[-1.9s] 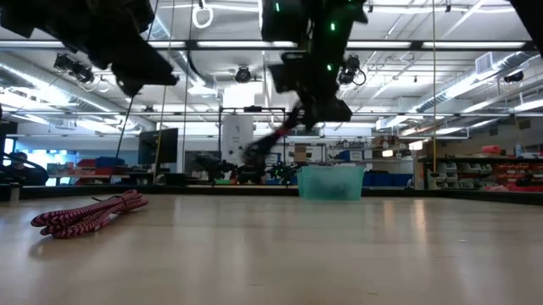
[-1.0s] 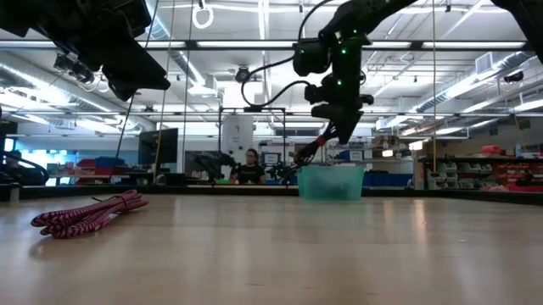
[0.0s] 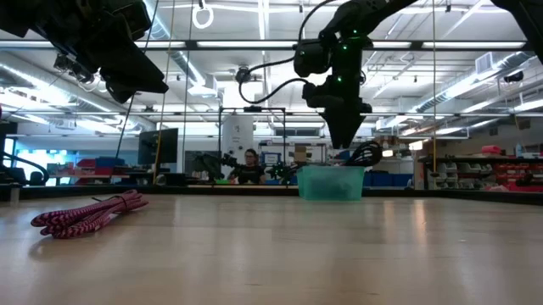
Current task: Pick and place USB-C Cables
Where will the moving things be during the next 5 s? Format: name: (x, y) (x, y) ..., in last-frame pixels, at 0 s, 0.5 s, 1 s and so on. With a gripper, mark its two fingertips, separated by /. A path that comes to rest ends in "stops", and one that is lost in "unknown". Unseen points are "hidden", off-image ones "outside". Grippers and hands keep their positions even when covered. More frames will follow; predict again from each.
black coiled cable with red tie: (351, 162) (351, 162) (351, 162) (351, 162) (348, 162) (336, 159) (335, 166) (333, 180) stops
robot's left gripper: (167, 89)/(163, 78) (165, 93)/(161, 82) (164, 94)/(160, 84) (164, 94)/(160, 84) (164, 94)/(161, 84) (164, 94)/(161, 84) (164, 94)/(161, 84) (164, 94)/(161, 84) (164, 94)/(161, 84) (156, 90)/(149, 80) (64, 57)/(33, 36)
robot's right gripper: (336, 148)/(345, 147) (365, 148)/(371, 144) (364, 137)/(369, 133) (363, 151)/(368, 149) (365, 153)/(366, 153) (344, 132)/(344, 132) (357, 159)/(358, 159) (346, 169)/(351, 168) (336, 129)/(340, 128) (321, 72)/(320, 80) (281, 30)/(276, 48)

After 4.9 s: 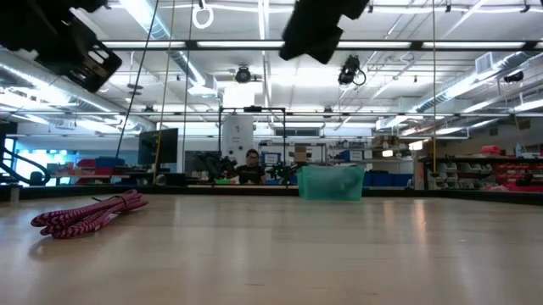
red braided cable bundle: (89, 214) (89, 214) (89, 214) (89, 214) (89, 214) (89, 214) (116, 214) (117, 212) stops
robot's left gripper: (83, 61)/(57, 41) (79, 117)/(60, 108) (82, 163)/(62, 157) (85, 202)/(67, 198) (91, 217)/(75, 213) (94, 217)/(78, 213) (173, 189)/(168, 186) (150, 147)/(144, 140) (135, 149)/(113, 154) (155, 142)/(114, 156) (165, 181)/(122, 202)
robot's right gripper: (291, 42)/(287, 57) (203, 72)/(205, 92) (163, 71)/(166, 90) (220, 79)/(216, 98) (234, 60)/(226, 84) (236, 61)/(228, 85) (266, 65)/(255, 92) (226, 107)/(217, 111) (257, 113)/(247, 119) (334, 29)/(321, 47) outside

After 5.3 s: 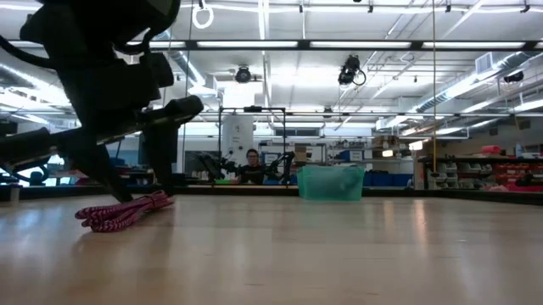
red braided cable bundle: (123, 212) (179, 170) (235, 128) (270, 99) (276, 95) (294, 111) (312, 126) (327, 147) (329, 171) (327, 179) (325, 179)
robot's left gripper: (176, 199)/(145, 216) (205, 162)/(203, 163) (241, 120)/(240, 120) (244, 114)/(244, 115) (252, 99)/(252, 99) (258, 90)/(258, 92) (214, 67)/(215, 65) (188, 63)/(186, 59) (187, 51)/(184, 45) (189, 54)/(187, 50) (186, 54)/(184, 50)
robot's right gripper: outside outside (326, 23)/(319, 31) (312, 57)/(301, 67) (308, 78)/(306, 79) (320, 87)/(319, 87) (332, 105)/(333, 104) (340, 136)/(341, 135) (332, 175)/(336, 174) (320, 151)/(331, 149) (291, 147)/(303, 151)

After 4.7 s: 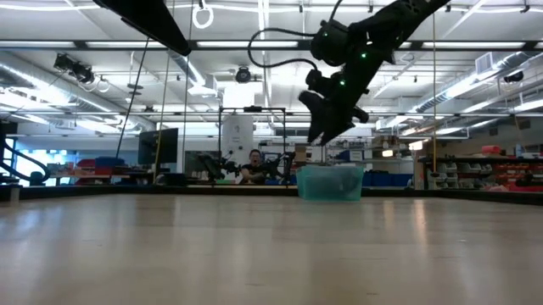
black coiled cable with red tie: (332, 184) (328, 184) (324, 184) (320, 185) (303, 186) (308, 174) (296, 166) (293, 172) (291, 180) (292, 186) (291, 186)
red braided cable bundle: (327, 179) (324, 179) (320, 179) (316, 180) (300, 180) (303, 168) (291, 160) (289, 166) (288, 174) (289, 180) (288, 180)
translucent teal plastic bin: (329, 183) (325, 183) (322, 182) (318, 182) (304, 181) (311, 168) (301, 160) (299, 166) (298, 174) (299, 181) (298, 181)
robot's right gripper: (310, 143)/(323, 144) (292, 158)/(302, 161) (289, 171)/(298, 173) (299, 177)/(301, 177) (307, 178)/(308, 178) (325, 143)/(325, 143) (322, 137)/(322, 137) (325, 150)/(325, 150) (327, 153)/(325, 153) stops

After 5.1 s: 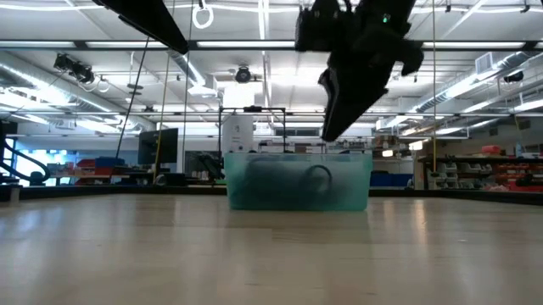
robot's left gripper: (187, 53)/(186, 49) (244, 28)/(243, 25) (272, 41)/(272, 41) (200, 17)/(200, 17) (148, 29)/(148, 29) (133, 46)/(133, 46) stops
robot's right gripper: (330, 145)/(327, 144) (345, 49)/(342, 53) (403, 48)/(399, 51) (408, 28)/(408, 28) (418, 48)/(418, 48) (427, 59)/(427, 59) (429, 67)/(428, 67) stops

